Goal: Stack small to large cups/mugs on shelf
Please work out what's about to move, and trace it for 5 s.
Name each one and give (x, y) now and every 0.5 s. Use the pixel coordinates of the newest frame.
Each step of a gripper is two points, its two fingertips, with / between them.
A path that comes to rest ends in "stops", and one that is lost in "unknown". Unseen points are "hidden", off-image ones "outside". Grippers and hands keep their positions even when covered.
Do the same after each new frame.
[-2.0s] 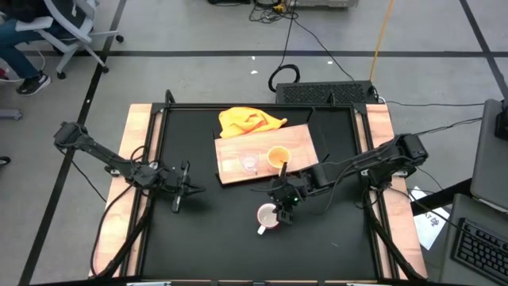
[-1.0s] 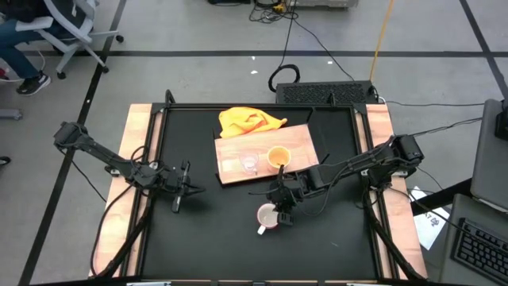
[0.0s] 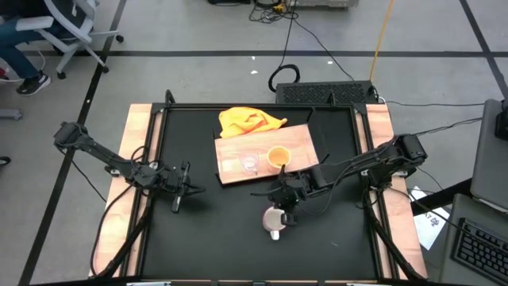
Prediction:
white patterned mug: (274, 221) (278, 216) (284, 214) (293, 210) (300, 198) (306, 177) (307, 168) (308, 159) (307, 153) (305, 151) (302, 149)
right gripper: (275, 208)/(274, 206) (279, 204)/(278, 201) (287, 201)/(286, 198) (299, 196)/(298, 194) (305, 185)/(304, 183) (309, 164)/(308, 162) (308, 156)/(308, 153) (308, 147)/(307, 145) (306, 143)/(305, 140) (303, 141)/(302, 139) (300, 140)/(299, 137)

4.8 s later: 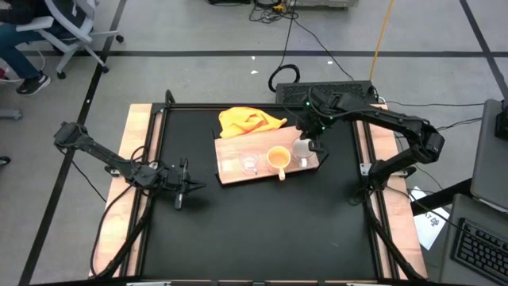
left gripper: (207, 184)/(207, 186) (207, 184)/(207, 186) (207, 185)/(207, 187) (207, 184)/(207, 186) (206, 183)/(206, 185) (205, 181)/(205, 182) (203, 177)/(203, 179) (202, 179)/(202, 180) (200, 175)/(200, 177) (202, 167)/(202, 168) (203, 165)/(203, 167)
right gripper: (301, 140)/(300, 137) (298, 139)/(297, 137) (298, 139)/(296, 134) (300, 136)/(299, 130) (303, 132)/(303, 126) (309, 140)/(309, 134) (317, 154)/(317, 151) (320, 171)/(320, 169) (320, 180)/(320, 178) stops

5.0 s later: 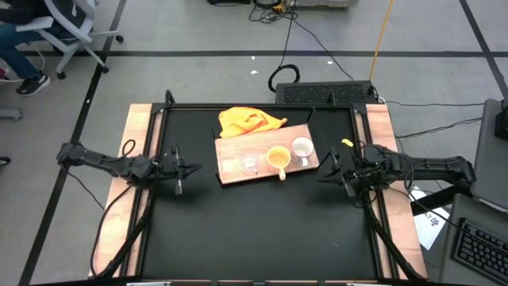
left gripper: (203, 165)/(203, 167) (203, 168)/(203, 169) (203, 170)/(203, 172) (203, 173)/(203, 174) (201, 174)/(201, 175) (202, 180)/(202, 181) stops
right gripper: (318, 182)/(318, 180) (319, 187)/(319, 185) (320, 192)/(320, 190) (323, 196)/(322, 195) (325, 197)/(324, 195) (325, 197)/(325, 195) stops

